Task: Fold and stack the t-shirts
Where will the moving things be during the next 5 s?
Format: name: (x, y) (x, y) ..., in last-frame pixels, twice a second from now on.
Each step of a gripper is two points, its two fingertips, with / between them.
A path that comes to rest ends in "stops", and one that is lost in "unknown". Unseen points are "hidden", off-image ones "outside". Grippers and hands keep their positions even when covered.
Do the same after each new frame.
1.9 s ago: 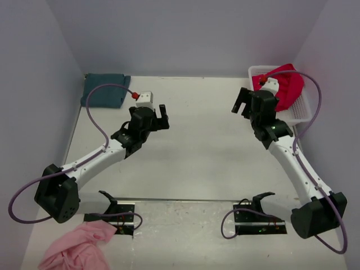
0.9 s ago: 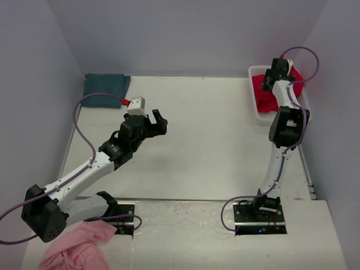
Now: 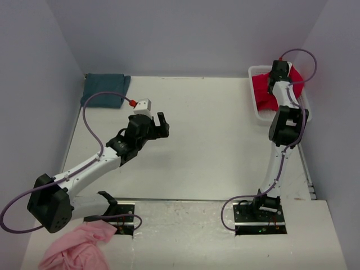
red t-shirt: (277, 88) (274, 80) (249, 58) (267, 113) (207, 131) (184, 131) stops
robot's left gripper: (149, 127)/(168, 125) (144, 128)/(163, 124) (121, 113)/(140, 105) (102, 107)/(124, 97) (90, 112)/(113, 102) (116, 121)/(135, 116) (138, 123)/(153, 123) (147, 115)/(161, 115) (149, 120)/(160, 121) (150, 122)/(150, 122) (140, 106)/(140, 106)
robot's right gripper: (277, 92)/(277, 92) (276, 43)/(276, 43) outside (304, 33)/(304, 33) (148, 87)/(166, 74) (208, 111)/(228, 110) (199, 124)/(215, 125) (204, 120)/(221, 122) (206, 119)/(222, 122) (209, 123)/(226, 125) (210, 141)/(222, 144)

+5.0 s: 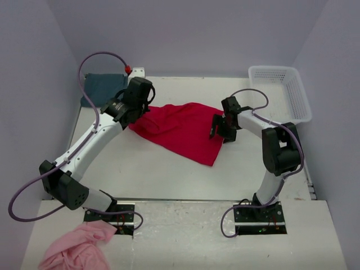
red t-shirt: (183, 129) (183, 129) (183, 129) (184, 129) (181, 120) (170, 111) (162, 128) (164, 147) (148, 134) (138, 175) (172, 128)
robot's left gripper: (140, 104)/(140, 104) (141, 113)/(141, 113) (142, 118)/(142, 118) (142, 117)/(142, 117) (139, 111)/(139, 111) (81, 80)/(81, 80) (30, 74)/(30, 74) (75, 38)/(75, 38) outside outside (132, 22)/(132, 22)
robot's right gripper: (210, 138)/(223, 142) (213, 144)/(220, 147) (215, 141)/(222, 144) (218, 144)/(218, 144) (227, 120)/(227, 120) (257, 75)/(257, 75) (316, 91)/(316, 91) (291, 90)/(291, 90) (325, 123)/(325, 123) (316, 134)/(316, 134) (231, 48)/(231, 48)

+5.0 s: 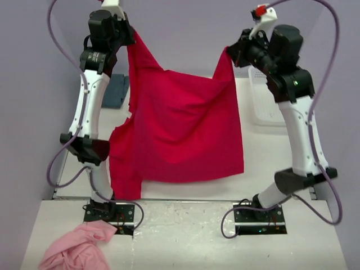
red t-shirt: (174, 125) (173, 54) (168, 76) (165, 108) (153, 138) (181, 108) (168, 47) (179, 98) (184, 126) (182, 133) (183, 131)
robot's left gripper: (131, 27)/(131, 27) (107, 8)/(107, 8) (118, 44)/(118, 44) (112, 51)/(112, 51) (44, 44)/(44, 44) (125, 7)/(125, 7) outside (140, 109)/(140, 109) (129, 141)/(129, 141) (134, 135)/(134, 135) (139, 127)/(139, 127)
robot's right gripper: (229, 47)/(229, 47) (250, 28)/(250, 28) (251, 68)/(251, 68) (250, 80)/(250, 80) (315, 89)/(315, 89) (239, 28)/(239, 28) (269, 24)/(269, 24) (239, 127)/(239, 127) (245, 145)/(245, 145) (245, 150)/(245, 150) (253, 156)/(253, 156)

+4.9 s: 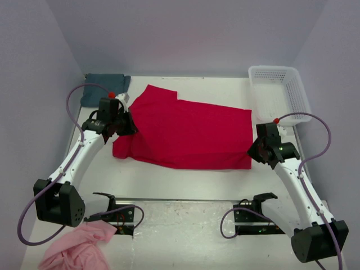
robot's left gripper: (138, 130)/(138, 130) (140, 120)/(140, 120) (139, 117)/(139, 117) (140, 112)/(140, 112) (140, 115)/(140, 115) (122, 108)/(141, 103) (125, 134)/(125, 134) (131, 143)/(131, 143) (126, 146)/(126, 146) (119, 145)/(119, 145) (107, 145)/(107, 145)
robot's right gripper: (250, 154)/(250, 154) (258, 157)/(258, 157) (258, 151)/(258, 151) (254, 148)/(254, 148) (251, 146)/(251, 146) (248, 127)/(261, 134) (227, 132)/(227, 132) (216, 144)/(216, 144) (213, 150)/(213, 150) (213, 150)/(213, 150) (211, 152)/(211, 152)

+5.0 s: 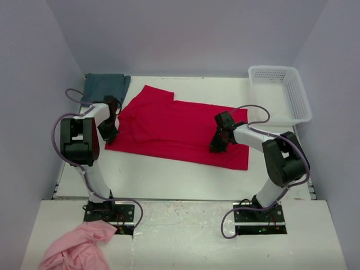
red t-shirt: (177, 130) (174, 134) (172, 137) stops
robot's left gripper: (108, 145)/(108, 145) (103, 145)/(103, 145) (102, 135)/(102, 135) (117, 121)/(117, 121) (132, 143)/(135, 142) (126, 144)/(132, 142) (127, 144)/(130, 144) (129, 143)/(129, 143) (131, 129)/(131, 129) (158, 116)/(158, 116) (128, 135)/(132, 134)
robot's right gripper: (211, 152)/(211, 152) (207, 162)/(207, 162) (203, 138)/(204, 139) (218, 159)/(218, 159) (214, 158)/(221, 159) (212, 154)/(221, 155) (212, 153)/(220, 154) (210, 153)/(219, 154) stops

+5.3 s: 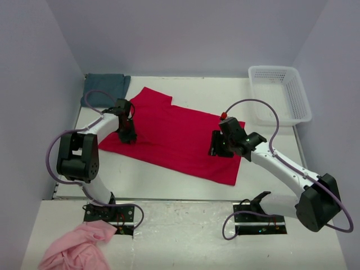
robot's left gripper: (131, 143)/(135, 142) (130, 144)/(135, 142) (129, 146)/(132, 145) (131, 144)/(131, 144) (141, 122)/(141, 122) (153, 123)/(153, 123) (147, 122)/(159, 121) (155, 114)/(155, 114) (185, 139)/(185, 139) (186, 146)/(186, 146) (185, 149)/(185, 149)
robot's right gripper: (209, 153)/(217, 154) (209, 154)/(217, 155) (209, 154)/(217, 155) (208, 154)/(217, 155) (208, 154)/(216, 155) (207, 155)/(215, 156) (207, 155)/(215, 156) (218, 162)/(220, 163) (226, 159)/(239, 168) (232, 158)/(240, 164) (233, 164)/(234, 165)

